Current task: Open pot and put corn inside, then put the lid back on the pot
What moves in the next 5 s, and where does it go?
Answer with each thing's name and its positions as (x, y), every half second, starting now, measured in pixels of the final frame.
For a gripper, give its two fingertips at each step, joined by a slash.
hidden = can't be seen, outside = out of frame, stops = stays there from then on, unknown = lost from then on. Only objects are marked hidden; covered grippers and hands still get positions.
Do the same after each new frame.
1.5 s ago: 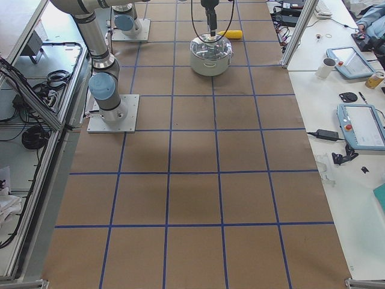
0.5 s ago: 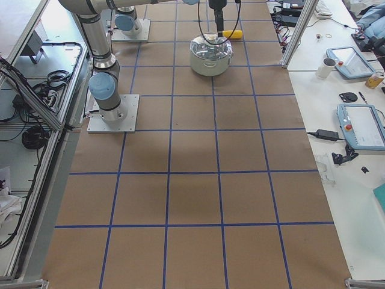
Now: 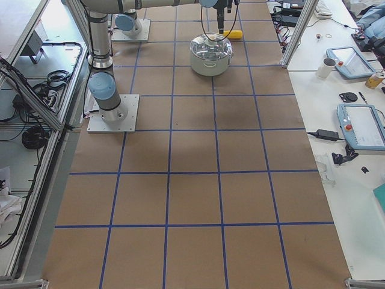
glass pot lid: (211, 46) (211, 46) (211, 46) (211, 46) (214, 45) (217, 44) (217, 53) (215, 76) (211, 85) (207, 89) (207, 89)
yellow corn cob: (230, 34) (230, 34) (230, 34) (230, 34) hidden hidden hidden (208, 22) (206, 31) (204, 43) (206, 48)
left gripper: (221, 34)/(221, 30) (218, 37)/(218, 34) (215, 41)/(215, 37) (212, 44)/(212, 40) (214, 43)/(214, 39) (217, 41)/(217, 38) (218, 50)/(218, 47) (217, 73)/(217, 70) (214, 83)/(214, 79) (210, 87)/(211, 83) (210, 87)/(211, 84)
right gripper: outside outside outside (231, 36)/(231, 32) (229, 25)/(229, 21) (226, 14)/(226, 11) (221, 11)/(221, 8) (212, 21)/(212, 17) (207, 32)/(207, 29) (206, 45)/(206, 41) (206, 49)/(206, 46)

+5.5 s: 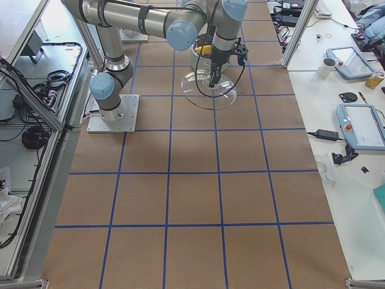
glass pot lid: (209, 89) (209, 87) (210, 81) (212, 69) (211, 57) (210, 46) (209, 40) (211, 40) (211, 41) stops
left gripper: (212, 87)/(212, 83) (212, 85)/(212, 81) (212, 78)/(213, 75) (213, 66)/(214, 63) (213, 54)/(213, 52) (211, 44)/(211, 41) (211, 38)/(211, 35) (212, 38)/(212, 35) (212, 39)/(212, 36) stops

